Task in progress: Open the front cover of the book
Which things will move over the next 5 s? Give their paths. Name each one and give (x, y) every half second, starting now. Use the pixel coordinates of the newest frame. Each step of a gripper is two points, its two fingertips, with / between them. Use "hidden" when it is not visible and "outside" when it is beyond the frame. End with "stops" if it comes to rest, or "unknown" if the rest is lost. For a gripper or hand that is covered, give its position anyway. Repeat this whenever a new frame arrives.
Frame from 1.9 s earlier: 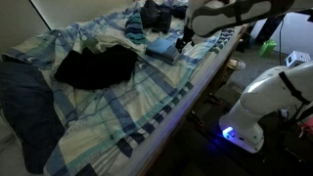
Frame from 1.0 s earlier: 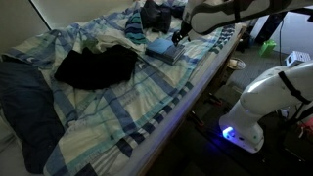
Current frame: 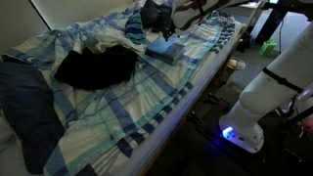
gripper: (178, 37)/(167, 41) (177, 34)/(167, 39) (181, 31)/(171, 35) (181, 30)/(171, 34) (182, 31)/(172, 35) (180, 31)/(174, 34) (175, 35)/(174, 35) (175, 36)/(174, 36) (174, 34)/(173, 34) (172, 36)/(171, 37) (170, 39)/(169, 39)

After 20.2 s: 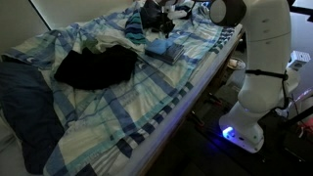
gripper: (167, 38)/(167, 38) (167, 40)/(166, 40) (167, 41)/(166, 41) (166, 41)/(166, 41) (166, 41)/(165, 41) (165, 38)/(165, 38) (163, 37)/(163, 37) (164, 34)/(164, 34) stops

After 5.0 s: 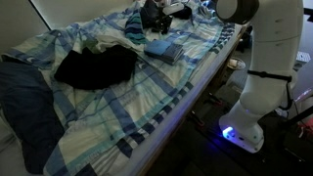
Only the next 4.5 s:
gripper: (166, 33)/(163, 34) (169, 35)/(161, 38) (169, 37)/(163, 39) (167, 39)/(166, 39) (166, 40)/(165, 40) (164, 41)/(164, 41) (163, 41)/(162, 41) (162, 38)/(162, 38) (161, 35)/(161, 35) (161, 32)/(160, 32)

